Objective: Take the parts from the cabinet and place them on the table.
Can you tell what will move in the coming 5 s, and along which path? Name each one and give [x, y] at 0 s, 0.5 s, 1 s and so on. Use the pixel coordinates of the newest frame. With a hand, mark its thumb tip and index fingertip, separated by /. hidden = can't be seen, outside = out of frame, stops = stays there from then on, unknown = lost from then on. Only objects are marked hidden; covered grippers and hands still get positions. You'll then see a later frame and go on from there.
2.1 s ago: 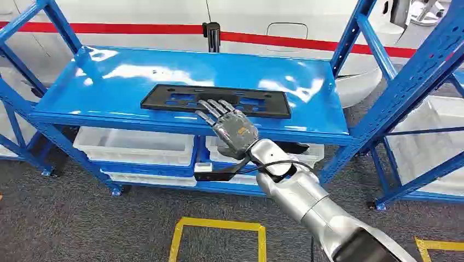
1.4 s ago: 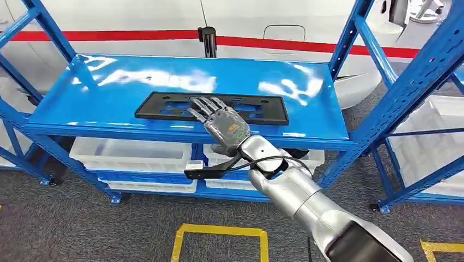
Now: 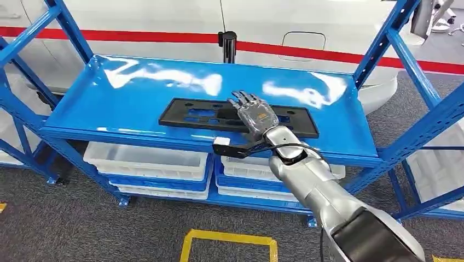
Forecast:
black plastic license plate holder: [238, 118] [241, 114] [237, 115] [255, 123] [273, 131] [278, 132] [279, 131] [282, 132] [284, 130] [287, 126] [287, 122]
right robot hand: [243, 134]/[228, 100] [248, 124]/[241, 106] [252, 116]/[239, 94] [266, 122]/[254, 98] [277, 131]/[266, 106] [284, 132]/[273, 107] [287, 132]/[275, 107] [291, 131]/[278, 107] [293, 129]/[281, 104] [296, 125]/[284, 98] [298, 119]/[286, 93]

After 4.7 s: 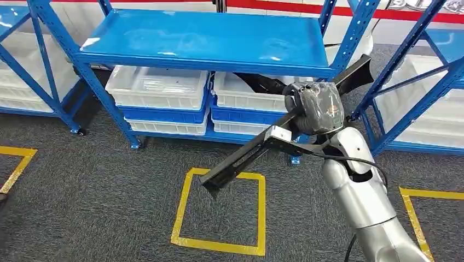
black plastic license plate holder: [289, 125] [286, 120] [287, 121] [289, 123] [290, 128] [289, 138] [285, 147] [284, 154] [283, 152] [277, 152] [273, 152]
right robot hand: [297, 123]/[286, 96] [298, 117]/[287, 91] [298, 118]/[286, 92] [297, 121]/[285, 94] [297, 127]/[285, 100] [297, 138]/[285, 112] [294, 146]/[283, 122] [294, 152]/[282, 128] [291, 149]/[279, 126] [285, 147]/[272, 125] [281, 147]/[268, 126]
seated bystander's hand: outside outside outside outside outside [105, 56]/[112, 58] [128, 52]/[134, 55] [165, 49]/[171, 52] [197, 47]/[202, 51] [233, 45]/[237, 50] [273, 48]/[276, 53]

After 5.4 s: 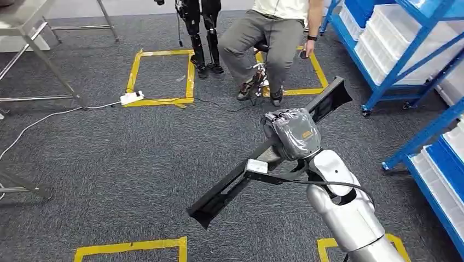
seated bystander's hand: [304, 52]/[307, 58] [334, 58]/[336, 64] [379, 75]/[380, 83] [426, 97]/[424, 105] outside outside outside outside outside outside outside

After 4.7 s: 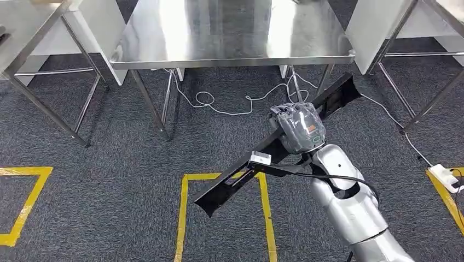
black plastic license plate holder: [279, 144] [278, 145] [279, 147] [279, 144] [291, 136] [326, 107] [347, 95] [360, 93] [366, 92] [358, 93] [309, 99]
right robot hand: [283, 141]/[272, 119] [285, 144]/[274, 121] [286, 143]/[274, 120] [286, 143]/[275, 120] [295, 134]/[282, 113] [327, 109]/[317, 86] [346, 99]/[337, 75] [359, 96]/[351, 72] [365, 95]/[357, 71] [358, 94]/[349, 70] [313, 98]/[302, 74]

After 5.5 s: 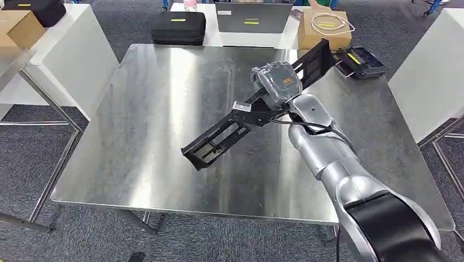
black plastic license plate holder: [261, 105] [259, 114] [261, 121] [262, 121] [262, 118] [265, 117] [268, 117] [270, 116] [268, 122] [265, 128] [264, 125]
right robot hand: [268, 101]/[254, 78] [269, 109]/[256, 86] [272, 115]/[260, 93] [274, 117]/[262, 95] [273, 115]/[261, 93] [276, 115]/[264, 92] [279, 115]/[267, 91] [281, 114]/[270, 90] [278, 116]/[265, 81] [274, 118]/[260, 72] [274, 118]/[261, 73]
laptop user's left hand: outside [254, 9]/[253, 13] [264, 10]/[263, 15] [272, 12]/[270, 17] stops
laptop user's right hand: [312, 11]/[323, 12] [311, 17]/[324, 18] [321, 22]/[333, 24] [328, 24]/[341, 27] stops

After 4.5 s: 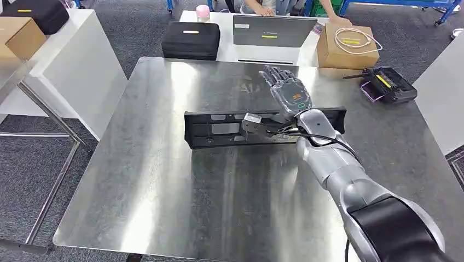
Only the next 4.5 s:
black plastic license plate holder: [265, 128] [264, 125] [264, 122] [267, 119] [263, 118] [263, 116] [263, 115] [271, 110] [271, 96] [276, 84]
right robot hand: [274, 118]/[260, 72] [274, 118]/[261, 73] [273, 117]/[262, 73] [273, 116]/[263, 72] [274, 119]/[265, 77] [276, 134]/[270, 94] [279, 149]/[274, 112] [285, 148]/[286, 116] [319, 110]/[324, 82] [360, 69]/[368, 37]
laptop user's right hand: [330, 23]/[343, 26] [331, 24]/[344, 26] [328, 21]/[341, 23] [325, 15]/[338, 18] [325, 11]/[336, 12] outside outside outside outside outside

